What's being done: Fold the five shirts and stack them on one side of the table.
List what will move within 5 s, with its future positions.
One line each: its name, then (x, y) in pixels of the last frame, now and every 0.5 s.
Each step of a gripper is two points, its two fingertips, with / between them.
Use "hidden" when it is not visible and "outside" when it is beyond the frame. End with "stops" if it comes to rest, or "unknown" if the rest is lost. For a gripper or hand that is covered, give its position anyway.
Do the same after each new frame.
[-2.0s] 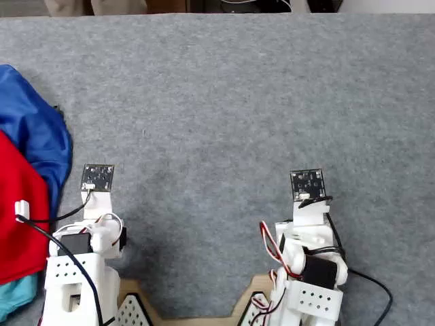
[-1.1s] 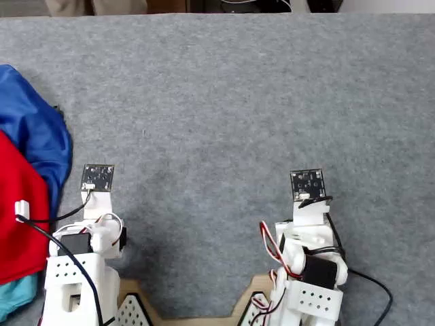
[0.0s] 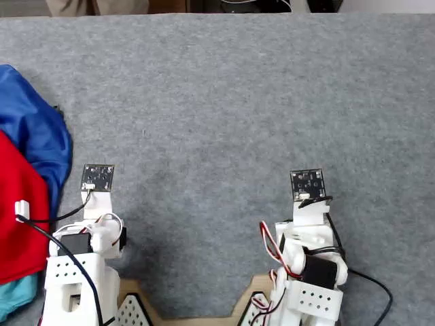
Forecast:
red shirt: (18, 214) (18, 214) (18, 214) (18, 214) (18, 214) (18, 214) (18, 214) (18, 214) (18, 214) (17, 207) (14, 190)
right gripper: (296, 253)/(303, 253) (296, 253)/(303, 253) (292, 249)/(299, 249) (342, 176)/(347, 176) (371, 132)/(377, 132) outside (280, 3)/(294, 0) (206, 28)/(214, 22) (163, 60)/(168, 56) (167, 74)/(172, 70) (173, 75)/(178, 71)

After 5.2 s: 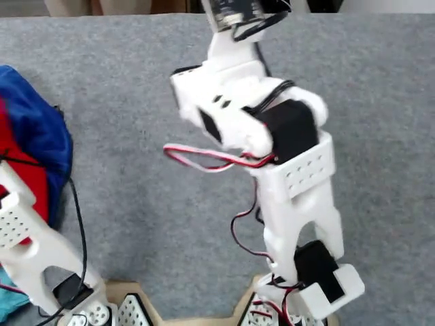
red shirt: (14, 183) (77, 192) (140, 201) (204, 211) (204, 211) (204, 211) (204, 211) (204, 211) (204, 208) (205, 193) (211, 159)
left gripper: outside outside outside (262, 179)/(223, 175) (181, 161)/(123, 164) (141, 191)/(94, 194) (132, 208)/(98, 209) (123, 218)/(101, 217) (116, 226)/(103, 224) (116, 221)/(103, 219) (123, 181)/(103, 188)
right gripper: (175, 76)/(181, 72) outside outside outside (345, 142)/(360, 134) (246, 147)/(264, 137) (210, 165)/(226, 158) (212, 172)/(223, 167) (215, 157)/(222, 154) (228, 106)/(235, 103) (273, 59)/(280, 55)

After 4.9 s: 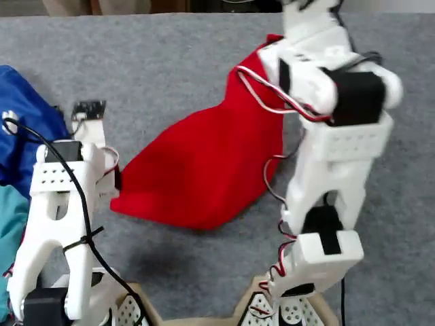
red shirt: (211, 155) (214, 173) (209, 184) (205, 193) (203, 196) (200, 199) (198, 201) (197, 189) (197, 134) (196, 88) (200, 105)
left gripper: (120, 187)/(102, 193) (137, 155)/(109, 170) (141, 190)/(120, 195) (144, 218)/(130, 214) (142, 212)/(131, 208) (153, 183)/(131, 183) (156, 163)/(134, 165) (145, 150)/(139, 150) (135, 68)/(127, 69) (96, 19)/(88, 22) (54, 55)/(45, 58)
right gripper: (269, 46)/(276, 42) (290, 110)/(297, 107) (287, 127)/(294, 125) (285, 142)/(292, 139) (283, 144)/(289, 141) (281, 144)/(288, 141) (280, 144)/(287, 141) (282, 133)/(289, 130) (295, 73)/(302, 70) (330, 5)/(338, 2) (387, 1)/(402, 0)

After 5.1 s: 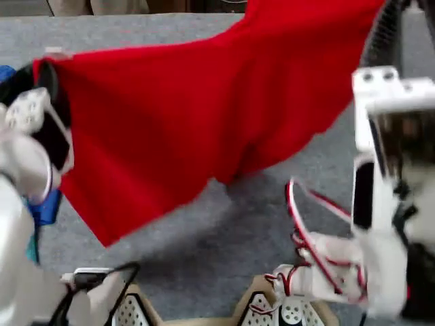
red shirt: (200, 109) (220, 125) (169, 156) (160, 165) (163, 165) (163, 165) (163, 165) (163, 165) (164, 164) (167, 161) (169, 157)
left gripper: (46, 62)/(37, 65) (54, 85)/(44, 89) (96, 71)/(88, 74) (103, 99)/(97, 102) (101, 134)/(95, 137) (104, 144)/(97, 146) stops
right gripper: (398, 0)/(415, 0) (424, 5)/(434, 3) (340, 9)/(364, 3) (246, 66)/(268, 57) (170, 118)/(188, 108) (160, 119)/(181, 109) (156, 126)/(178, 116) (160, 114)/(178, 106) (156, 119)/(170, 112) (167, 103)/(177, 97) (177, 86)/(185, 82)

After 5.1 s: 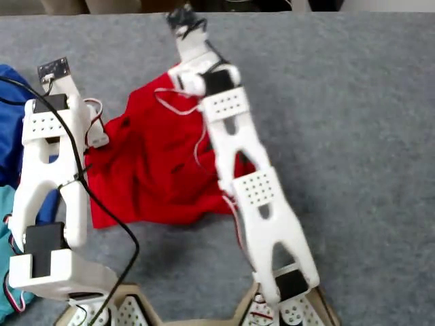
red shirt: (170, 156) (184, 127) (197, 98) (208, 138) (214, 163) (205, 147) (196, 144) (192, 146) (194, 149) stops
left gripper: (105, 144)/(98, 146) (97, 88)/(89, 90) (88, 33)/(80, 34) (60, 70)/(50, 73) (53, 93)/(43, 96) (112, 75)/(105, 76) (122, 50)/(115, 50) (129, 66)/(122, 66) (145, 110)/(138, 110) (150, 118)/(142, 118) (152, 120)/(145, 120)
right gripper: (179, 83)/(186, 79) outside outside outside (398, 0)/(420, 0) (275, 7)/(292, 3) (278, 13)/(302, 7) (250, 47)/(277, 41) (221, 89)/(244, 83) (226, 92)/(247, 88) (232, 88)/(253, 86)

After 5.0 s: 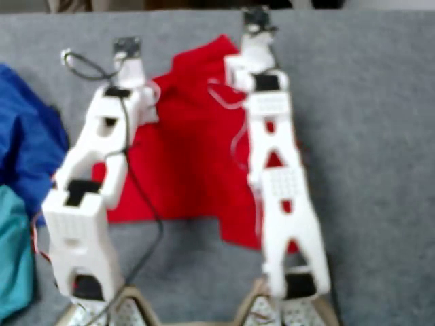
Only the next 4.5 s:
right gripper: (232, 88)/(253, 86) (237, 102)/(247, 101) (242, 98)/(250, 97) (246, 91)/(256, 90) (254, 82)/(269, 82) (257, 78)/(276, 76) (246, 87)/(264, 85) (234, 96)/(251, 93) (235, 99)/(245, 97) (236, 93)/(244, 91)

